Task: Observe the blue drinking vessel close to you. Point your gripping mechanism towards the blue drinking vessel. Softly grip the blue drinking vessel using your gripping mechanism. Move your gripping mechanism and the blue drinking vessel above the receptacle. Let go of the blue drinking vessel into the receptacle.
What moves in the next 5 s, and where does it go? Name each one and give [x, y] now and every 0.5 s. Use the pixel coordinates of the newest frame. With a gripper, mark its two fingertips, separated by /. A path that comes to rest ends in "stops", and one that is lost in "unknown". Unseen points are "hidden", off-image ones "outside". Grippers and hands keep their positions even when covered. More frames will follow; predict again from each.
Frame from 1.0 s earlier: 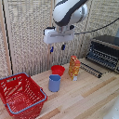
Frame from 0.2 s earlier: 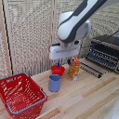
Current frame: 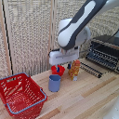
blue cup: [55, 83] [55, 83] [54, 84] [55, 84] [54, 82] [52, 72] [50, 60] [42, 56] [28, 64] [21, 83] [20, 93]
gripper: [69, 68]/[60, 70] [67, 78]/[57, 81] [67, 81]/[57, 84] [64, 82]/[60, 83] [60, 80]/[60, 80] [60, 68]/[60, 68] [59, 55]/[58, 55] [48, 52]/[48, 52] [35, 60]/[35, 61] [29, 78]/[28, 79] [26, 89]/[25, 89]

